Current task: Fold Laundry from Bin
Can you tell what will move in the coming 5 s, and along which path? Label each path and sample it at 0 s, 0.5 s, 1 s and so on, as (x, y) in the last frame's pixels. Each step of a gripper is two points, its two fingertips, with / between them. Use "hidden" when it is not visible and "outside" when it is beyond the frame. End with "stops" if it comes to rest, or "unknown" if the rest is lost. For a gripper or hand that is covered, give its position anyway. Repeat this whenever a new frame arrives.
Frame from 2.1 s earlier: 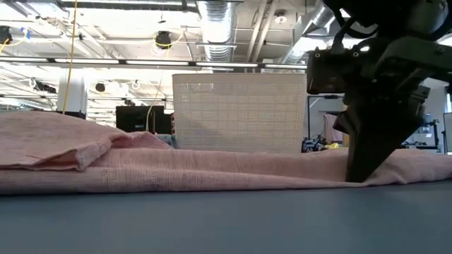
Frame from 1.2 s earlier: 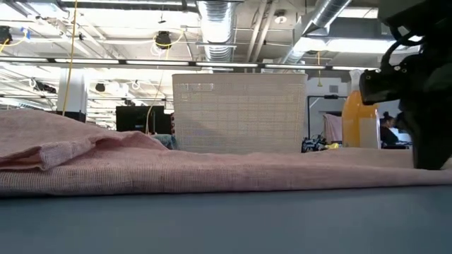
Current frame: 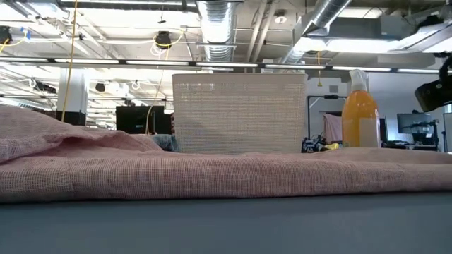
robot's left gripper: outside outside outside (23, 96)/(8, 92) (6, 152)/outside outside outside stops
robot's right gripper: outside outside (437, 84)/(436, 85) (310, 114)/(310, 115) (308, 154)/(308, 154) (312, 153)/(312, 154) (377, 139)/(380, 140) (405, 148)/(422, 147) (398, 155)/(411, 155) (404, 160)/(412, 160) (411, 152)/(411, 152)

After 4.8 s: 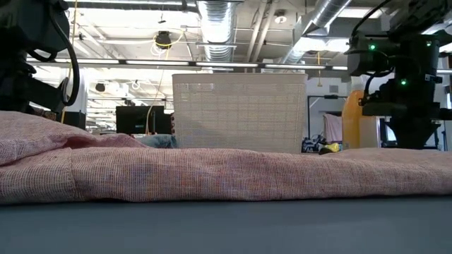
robot's left gripper: outside outside outside outside outside outside outside (5, 164)/outside outside outside outside
robot's right gripper: (407, 161)/(408, 161) (400, 136)/(401, 136) (407, 140)/(415, 137) (383, 156)/(396, 155) (400, 164)/(401, 164) (385, 139)/(386, 139) (384, 172)/(385, 172) (363, 136)/(364, 136) (282, 152)/(282, 152) (339, 175)/(339, 174) (328, 119)/(328, 119)

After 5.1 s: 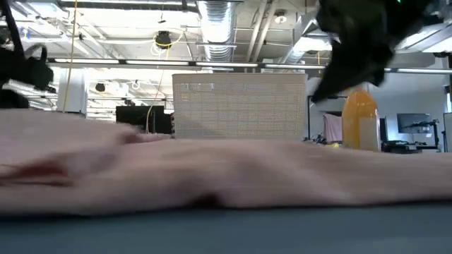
pink button-up shirt: (198, 171) (196, 171) (196, 171) (196, 171) (195, 170) (189, 170) (189, 170) (189, 170) (189, 170) (177, 154) (198, 164)
robot's right gripper: (310, 101)/(310, 101) (298, 87)/(298, 88) (302, 86)/(302, 87) (300, 87)/(301, 88) (301, 87)/(301, 88) (299, 87)/(300, 89) (300, 88)/(301, 90) (298, 89)/(299, 91) (298, 89)/(299, 91) (298, 89)/(299, 91) (306, 97)/(306, 99)

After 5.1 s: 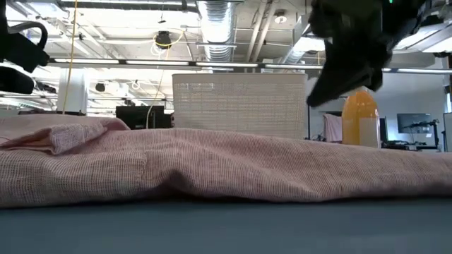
pink button-up shirt: (201, 166) (201, 166) (201, 167) (201, 167) (201, 167) (201, 166) (224, 158) (236, 144) (252, 138) (262, 136) (267, 135)
robot's left gripper: outside (3, 88)/outside (111, 44)/(90, 32) (126, 49)/(105, 37) (127, 50)/(108, 37) (124, 52)/(105, 36) (135, 42)/(118, 25) (194, 92)/(187, 85) (280, 152)/(283, 153) (349, 121)/(353, 122) (173, 57)/(167, 55)
robot's right gripper: (308, 106)/(309, 107) (328, 143)/(330, 143) (422, 135)/(434, 132) outside outside (449, 184)/(451, 184) (412, 116)/(413, 116) (381, 35)/(382, 36) outside outside outside

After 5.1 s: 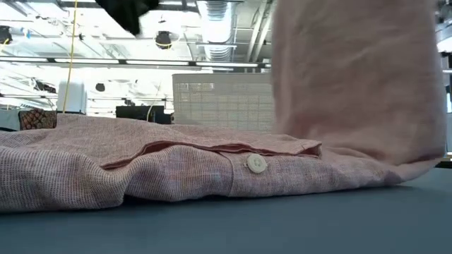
pink button-up shirt: (268, 134) (220, 130) (179, 131) (173, 149) (174, 152) (178, 158) (182, 164) (185, 169) (185, 168) stops
robot's left gripper: (141, 35)/(135, 32) (80, 4)/outside (77, 11)/(69, 4) (77, 11)/(69, 4) (70, 24)/(56, 13) (36, 81)/(7, 63) outside (32, 131)/outside (34, 128)/outside (32, 130)/outside (6, 42)/outside
robot's right gripper: outside outside outside/(79, 11) outside/(108, 1) (265, 26)/(282, 45) (275, 89)/(276, 90) (350, 194)/(350, 194) (377, 90)/(371, 97) (400, 117)/(373, 115) (378, 146)/(362, 137) (363, 133)/(353, 128)

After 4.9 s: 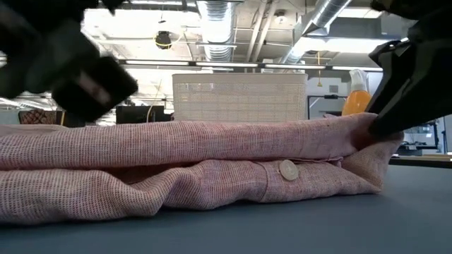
robot's left gripper: (7, 83)/outside outside outside outside outside outside outside outside outside outside outside
robot's right gripper: (368, 133)/(356, 127) (348, 135)/(341, 130) (340, 135)/(335, 130) (342, 136)/(337, 132) (365, 149)/(363, 147) (396, 159)/(394, 158) (394, 157)/(393, 157) (394, 158)/(392, 157) (397, 160)/(395, 159) (407, 164)/(405, 164) (406, 164)/(404, 164)

